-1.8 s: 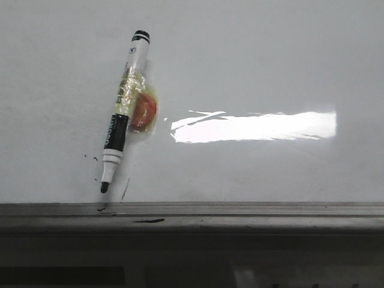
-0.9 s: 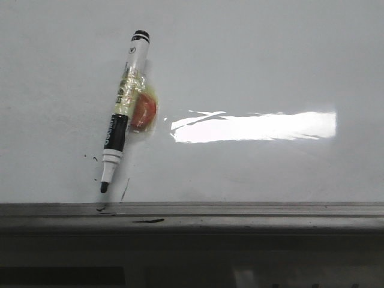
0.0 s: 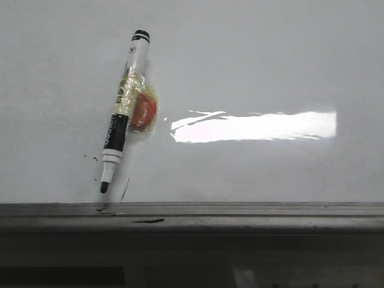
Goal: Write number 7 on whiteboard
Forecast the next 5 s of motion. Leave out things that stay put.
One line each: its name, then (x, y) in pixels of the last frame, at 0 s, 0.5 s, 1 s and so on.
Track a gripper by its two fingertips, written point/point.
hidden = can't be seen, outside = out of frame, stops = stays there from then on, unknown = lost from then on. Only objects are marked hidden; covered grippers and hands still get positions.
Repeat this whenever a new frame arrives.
black and white marker with taped red magnet: (127, 109) (127, 109) (127, 109) (127, 109) (122, 114) (117, 76) (126, 44) (136, 47) (136, 56) (158, 26) (182, 5)
left gripper: outside outside outside (143, 109)/(95, 124) (136, 130)/(104, 130) (128, 111)/(104, 105) (138, 93)/(113, 89) (150, 101)/(123, 97) (149, 113)/(122, 107) outside outside

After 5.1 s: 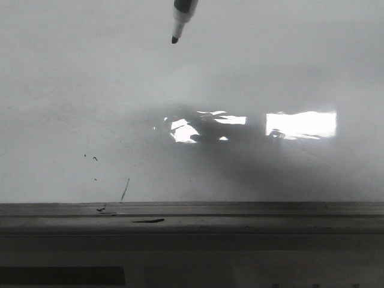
black and white marker with taped red magnet: (186, 3) (204, 11) (221, 7) (237, 4) (238, 78) (222, 9) (158, 18) (115, 24) (99, 29) stops
left gripper: outside outside outside outside outside outside outside outside (68, 123)/(82, 99) (124, 158)/(119, 137) (124, 157)/(119, 138)

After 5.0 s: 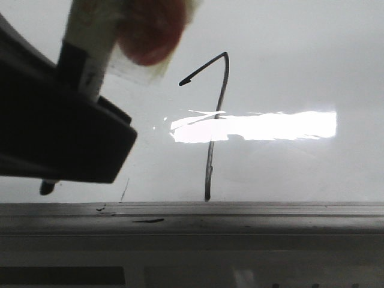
black and white marker with taped red magnet: (99, 29) (98, 55) (101, 62) (102, 79) (102, 87) (105, 100) (105, 110) stops
left gripper: (124, 157)/(119, 138) (118, 191)/(112, 174) (132, 136)/(112, 142) (130, 138)/(111, 145) (129, 138)/(111, 146) (135, 135)/(110, 145) (152, 121)/(105, 143) (154, 116)/(98, 143) (124, 61)/(70, 104) outside outside

